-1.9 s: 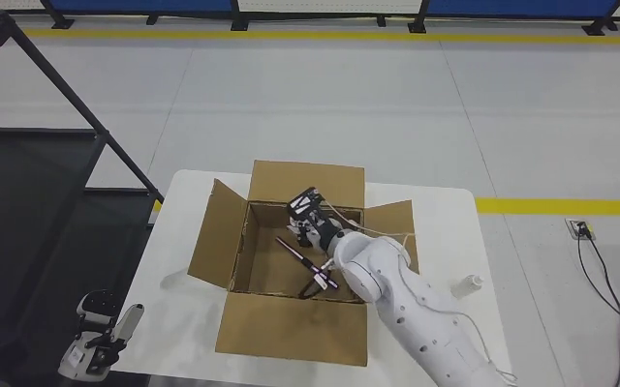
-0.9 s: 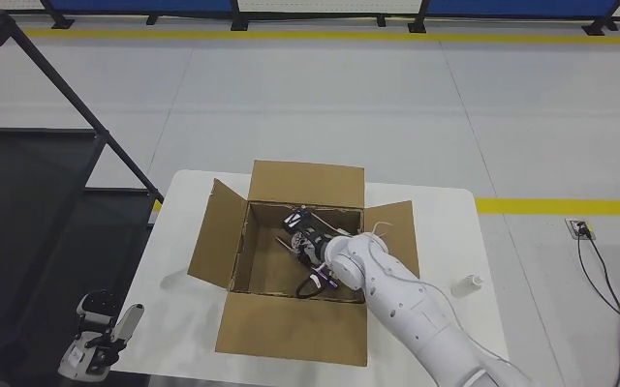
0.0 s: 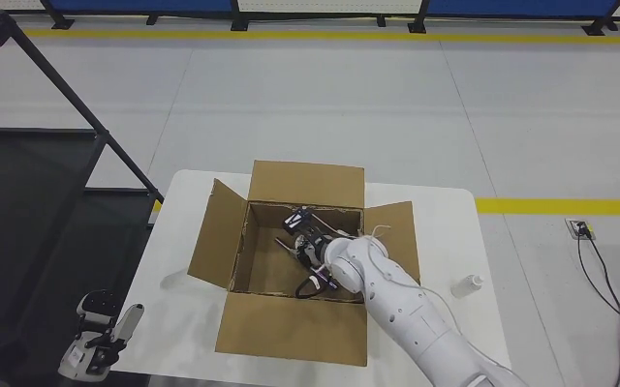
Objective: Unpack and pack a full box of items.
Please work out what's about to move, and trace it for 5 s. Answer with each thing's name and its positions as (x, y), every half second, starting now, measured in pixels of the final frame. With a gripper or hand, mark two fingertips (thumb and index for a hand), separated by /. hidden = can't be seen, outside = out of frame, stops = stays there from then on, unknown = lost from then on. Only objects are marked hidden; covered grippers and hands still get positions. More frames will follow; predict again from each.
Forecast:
small white-capped bottle: (467, 285) (467, 285) (467, 285) (467, 285) (468, 284) (470, 283) (445, 257) (367, 244) hidden hidden hidden
robot's right gripper: (288, 253)/(314, 232) (282, 256)/(314, 229) (332, 252)/(389, 224) (450, 268)/(522, 275) (449, 282)/(508, 292) (463, 279)/(474, 280) (453, 250)/(468, 249) (359, 246)/(373, 240) (307, 253)/(316, 246) (317, 250)/(325, 244) (311, 254)/(333, 238)

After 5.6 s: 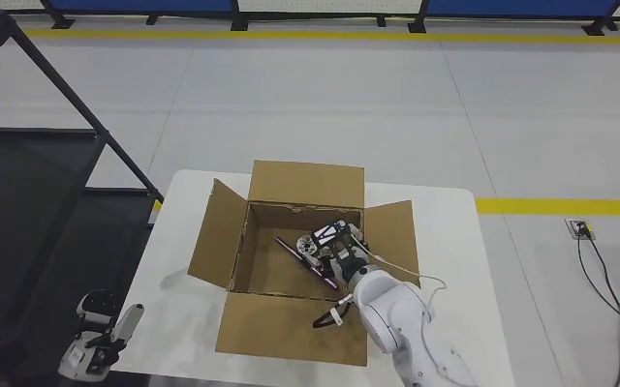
robot's left gripper: (102, 292)/(140, 309) (115, 275)/(155, 287) (175, 257)/(213, 275) (210, 262)/(245, 286) (237, 269)/(275, 300) (247, 272)/(281, 292) (245, 270)/(280, 283) (245, 269)/(280, 284) (190, 277)/(217, 300) (194, 329)/(202, 349) (227, 343)/(228, 367)
robot's right gripper: (303, 259)/(354, 228) (304, 247)/(355, 221) (374, 231)/(414, 221) (407, 248)/(419, 244) (395, 254)/(384, 240) (349, 255)/(346, 240) (322, 271)/(332, 245) (309, 278)/(327, 247) (314, 270)/(333, 238) (331, 237)/(349, 219) (341, 207)/(358, 205)

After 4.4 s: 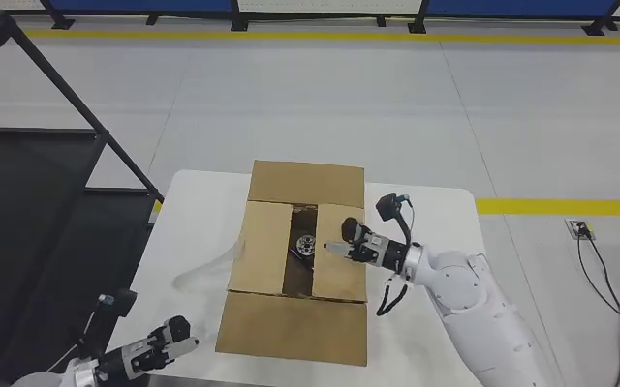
cardboard box: (299, 261) (300, 260) (300, 254) (300, 244) (300, 256) stops
robot's left gripper: (187, 324)/(196, 344) (224, 345)/(228, 368) (228, 334)/(225, 361) (230, 309)/(231, 332) (228, 282)/(244, 297) (239, 273)/(267, 289) (251, 266)/(284, 282) (256, 262)/(290, 278) (217, 238)/(247, 246) (142, 241)/(163, 235) (162, 272)/(181, 254)
robot's right gripper: (325, 247)/(344, 225) (341, 213)/(358, 208) (357, 184)/(374, 190) (352, 183)/(361, 194) (364, 187)/(361, 190) (352, 199)/(353, 201) (327, 210)/(341, 221) (329, 227)/(339, 237) (333, 231)/(339, 243) stops

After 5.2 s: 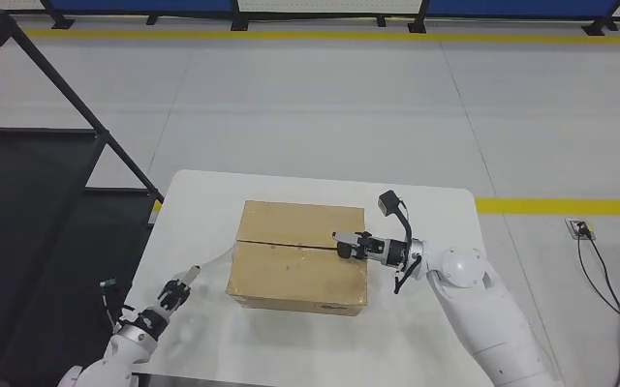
clear tape strip: (204, 270) (215, 252) (222, 241) (222, 241) (217, 241) (204, 241) (190, 248) (195, 260) (199, 257) (186, 246) (174, 234)
robot's left gripper: (179, 286)/(198, 267) (206, 288)/(220, 263) (206, 277)/(206, 245) (209, 273)/(204, 243) (230, 253)/(218, 218) (220, 237)/(197, 205) (199, 251)/(178, 222) (215, 266)/(200, 234) (227, 261)/(214, 227) (207, 241)/(188, 213) (199, 230)/(192, 211)

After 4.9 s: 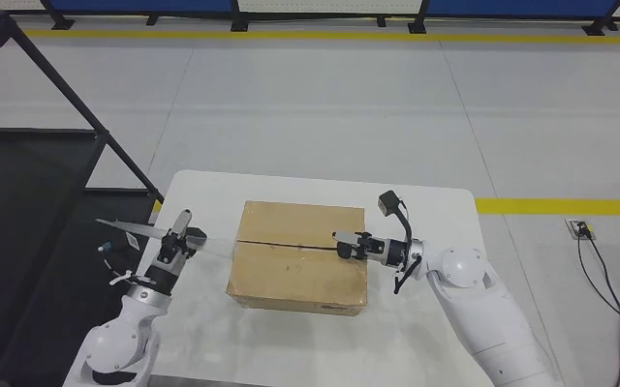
clear tape strip: (169, 236) (194, 224) (232, 224) (248, 223) (255, 220) (275, 221) (288, 246) (293, 246) (295, 247) stops
robot's left gripper: (197, 231)/(186, 211) (215, 226)/(220, 213) (240, 225)/(255, 217) (253, 224)/(274, 216) (261, 225)/(284, 216) (263, 223)/(287, 211) (270, 225)/(295, 217) (271, 230)/(295, 221) (274, 232)/(299, 223) (275, 232)/(299, 223) (257, 226)/(276, 215)
robot's right gripper: (335, 233)/(340, 244) (335, 233)/(340, 244) (335, 233)/(340, 244) (335, 233)/(340, 244) (344, 234)/(345, 242) (338, 243)/(343, 252) (340, 240)/(344, 249) (357, 239)/(352, 241) (339, 205)/(331, 221) (315, 220)/(323, 239) (313, 230)/(323, 247)

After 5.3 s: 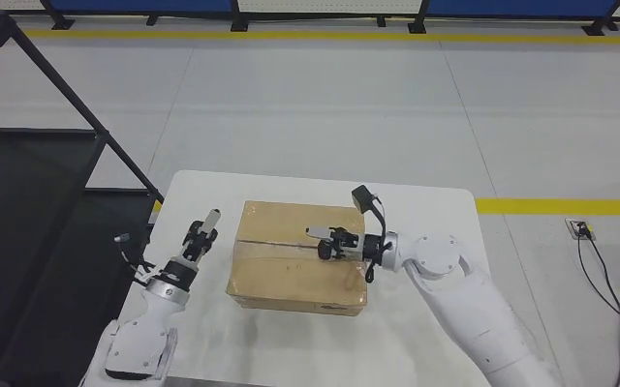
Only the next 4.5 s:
robot's left gripper: (205, 225)/(217, 211) (165, 245)/(169, 228) (159, 254)/(159, 238) (154, 260)/(154, 244) (158, 263)/(159, 247) (166, 257)/(168, 242) (168, 255)/(169, 240) (169, 252)/(170, 237) (167, 251)/(168, 235) (163, 247)/(163, 232)
robot's right gripper: (307, 229)/(320, 246) (287, 227)/(303, 243) (258, 230)/(278, 248) (242, 221)/(260, 244) (226, 233)/(246, 252) (244, 233)/(261, 252) (269, 232)/(285, 252) (306, 230)/(318, 253) (331, 230)/(338, 253) (360, 235)/(361, 255)

